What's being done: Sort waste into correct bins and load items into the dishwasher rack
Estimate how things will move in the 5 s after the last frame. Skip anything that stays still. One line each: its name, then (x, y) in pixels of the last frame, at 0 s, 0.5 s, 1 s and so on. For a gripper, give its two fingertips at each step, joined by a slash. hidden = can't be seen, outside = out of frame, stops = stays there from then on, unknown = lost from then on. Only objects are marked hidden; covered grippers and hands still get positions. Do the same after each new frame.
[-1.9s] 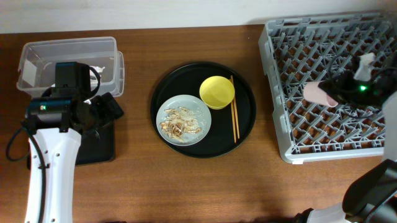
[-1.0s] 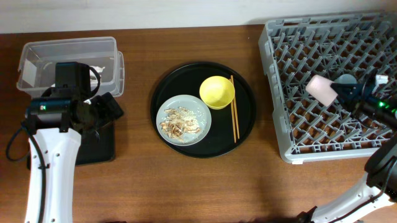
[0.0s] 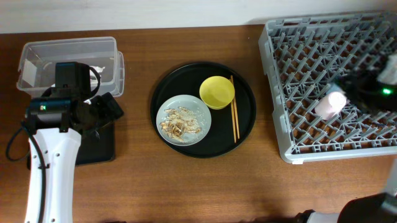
yellow bowl: (217, 92) (217, 92) (217, 92) (217, 92) (218, 79) (279, 64) (318, 57) (318, 51) (317, 45) (319, 48) (322, 60)
robot's right gripper: (332, 80)/(342, 91) (208, 81)/(229, 77) (196, 90)/(209, 88) (200, 97)/(204, 96) (196, 78)/(196, 78) (276, 46)/(276, 46) (347, 27)/(347, 27) (328, 22)/(328, 22) (320, 34)/(320, 34) (332, 39)/(333, 42) (370, 29)/(375, 36)

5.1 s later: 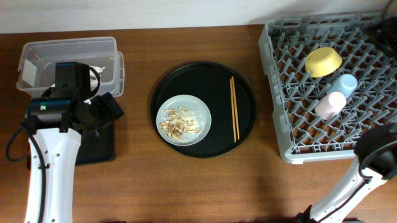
robot's right gripper: (360, 30)/(365, 37) (323, 46)/(323, 46) (334, 65)/(334, 65) (367, 35)/(367, 35) (316, 36)/(352, 47) (248, 67)/(283, 63) (237, 74)/(270, 68) (235, 78)/(267, 74) (228, 89)/(258, 89) (228, 89)/(258, 89) (225, 85)/(255, 86)

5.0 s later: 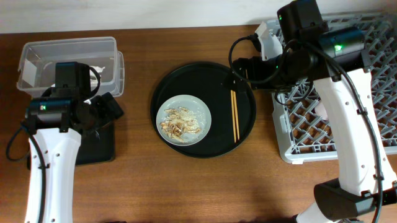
robot's right gripper: (225, 85)/(255, 86) (227, 85)/(257, 85) (227, 82)/(257, 82) (227, 82)/(257, 83) (227, 82)/(257, 83) (227, 82)/(257, 83) (229, 83)/(260, 83) (224, 87)/(255, 87) (228, 103)/(237, 103) (227, 104)/(234, 104) (225, 110)/(234, 110)

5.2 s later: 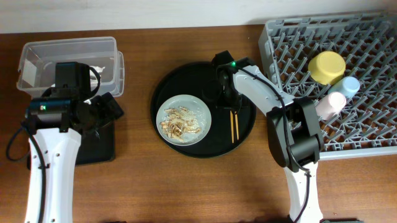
wooden chopstick: (231, 111) (231, 100) (295, 65) (289, 79) (284, 90) stops
wooden chopstick: (236, 108) (236, 111) (236, 111) (236, 111) (236, 111) (236, 111) (240, 107) (262, 86) (283, 65) (286, 73) (284, 87)
robot's right gripper: (227, 111)/(233, 111) (233, 94)/(233, 94) (296, 60)/(296, 60) (288, 67)/(293, 67) (274, 74)/(283, 75) (232, 94)/(242, 93) (229, 111)/(239, 111) (240, 110)/(240, 110) (286, 57)/(286, 57) (281, 66)/(288, 65) (271, 77)/(279, 77)

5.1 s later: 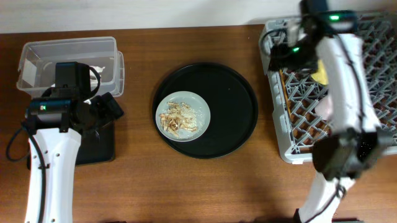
robot's left gripper: (85, 132)/(115, 111) (85, 132)/(115, 111) (85, 132)/(115, 111) (86, 132)/(116, 111) (143, 135)/(172, 120) (181, 120)/(214, 122) (197, 109)/(223, 114) (207, 114)/(220, 115) (207, 117)/(215, 118) (209, 119)/(209, 119) (209, 115)/(209, 115)
robot's right gripper: (272, 67)/(300, 68) (351, 75)/(387, 90) stops

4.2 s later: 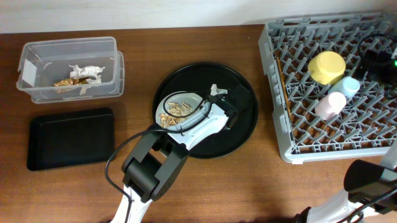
light grey plate: (183, 116) (180, 116) (176, 116) (135, 115) (98, 120) (88, 122) (83, 122) (76, 121) (79, 124) (109, 121) (171, 109)
food scraps: (179, 118) (175, 119) (171, 119) (129, 120) (96, 125) (84, 129) (76, 133) (71, 144) (72, 143) stops
robot's left gripper: (207, 118)/(212, 118) (209, 119)/(209, 119) (208, 114)/(208, 114) (165, 107)/(165, 107) (123, 101)/(123, 101) (92, 100)/(92, 100) (85, 94)/(85, 94) (70, 93)/(70, 93) (72, 93)/(72, 93) (96, 92)/(96, 92) (197, 95)/(197, 95)

